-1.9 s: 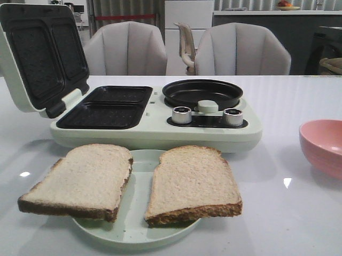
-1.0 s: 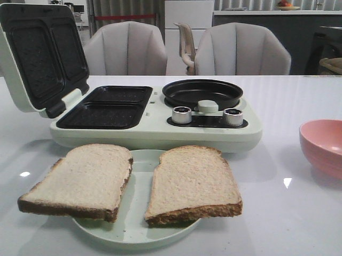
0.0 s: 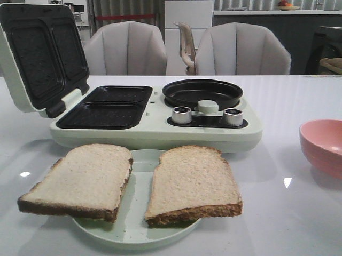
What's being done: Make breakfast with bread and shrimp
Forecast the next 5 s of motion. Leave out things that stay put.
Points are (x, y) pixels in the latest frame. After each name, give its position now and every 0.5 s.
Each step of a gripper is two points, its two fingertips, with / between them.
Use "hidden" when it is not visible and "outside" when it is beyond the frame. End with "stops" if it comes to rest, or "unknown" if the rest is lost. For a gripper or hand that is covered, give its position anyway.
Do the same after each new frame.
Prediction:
pale bread slice: (79, 181) (79, 181) (79, 181) (79, 181) (79, 181) (80, 178) (83, 164) (101, 52) (109, 57) (115, 70) (118, 81)
robot's left gripper: outside outside outside outside (36, 156)/(36, 203) (56, 173)/(51, 209) (50, 170)/(49, 186) (27, 8)/(31, 27) (67, 20)/(70, 33) (88, 53)/(90, 63) (93, 62)/(95, 72)

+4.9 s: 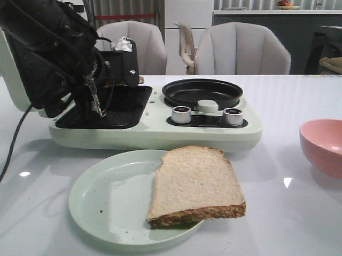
pale bread slice: (118, 81) (118, 83) (119, 85) (121, 87) stops
tan bread slice: (196, 186) (196, 186) (196, 186) (196, 186) (196, 186) (196, 186) (196, 186) (196, 186) (193, 189) (194, 183) (152, 88)
robot's left gripper: (93, 63)/(95, 72) (94, 55)/(98, 80) (90, 31)/(97, 59) outside/(72, 0) outside outside outside outside stops
robot's right gripper: outside outside outside outside outside outside (315, 146)/outside (231, 184)/(268, 200) (205, 177)/(237, 191) (207, 179)/(221, 185) (182, 51)/(195, 62)

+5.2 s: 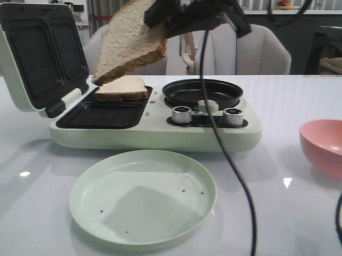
tan bread slice: (130, 42) (104, 79) (90, 101) (94, 105) stops
mint green sandwich maker lid: (44, 58) (44, 58) (44, 58) (44, 58) (44, 58) (44, 58) (44, 58) (44, 58) (44, 58) (47, 57) (70, 65)
robot's left gripper: outside outside outside outside outside outside outside outside outside outside (26, 19)/(31, 15)
robot's right gripper: (149, 22)/(162, 34) (110, 68)/(121, 76) (102, 77)/(124, 93) (154, 3)/(180, 17) outside outside outside outside outside outside outside

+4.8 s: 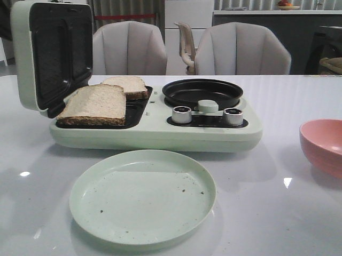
mint green sandwich maker lid: (53, 56) (99, 82) (104, 90) stops
pink bowl: (336, 148) (336, 148) (336, 148) (336, 148) (336, 148) (336, 148) (332, 145) (315, 95) (281, 23) (250, 15) (219, 6)
orange shrimp: hidden hidden hidden hidden hidden hidden hidden hidden (265, 36) (237, 31) (208, 25)
orange shrimp: hidden hidden hidden hidden hidden hidden hidden hidden (287, 42) (257, 34) (227, 26)
robot's left gripper: (13, 24)/(18, 20) outside outside outside stops

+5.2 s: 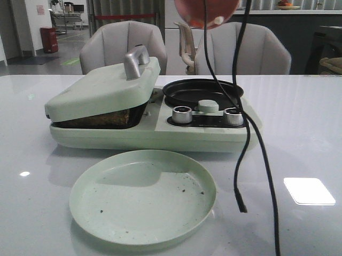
pink bowl: (207, 3) (214, 0) (213, 1) (217, 1) (220, 8) (223, 13) (229, 13) (249, 2) (313, 54) (339, 125) (336, 147)
orange shrimp: (197, 23) (203, 11) (205, 19) (210, 15) (211, 33) (211, 48) (208, 97) (203, 101) stops
orange shrimp: (215, 22) (224, 11) (223, 18) (230, 12) (229, 31) (227, 42) (215, 66) (221, 96) stops

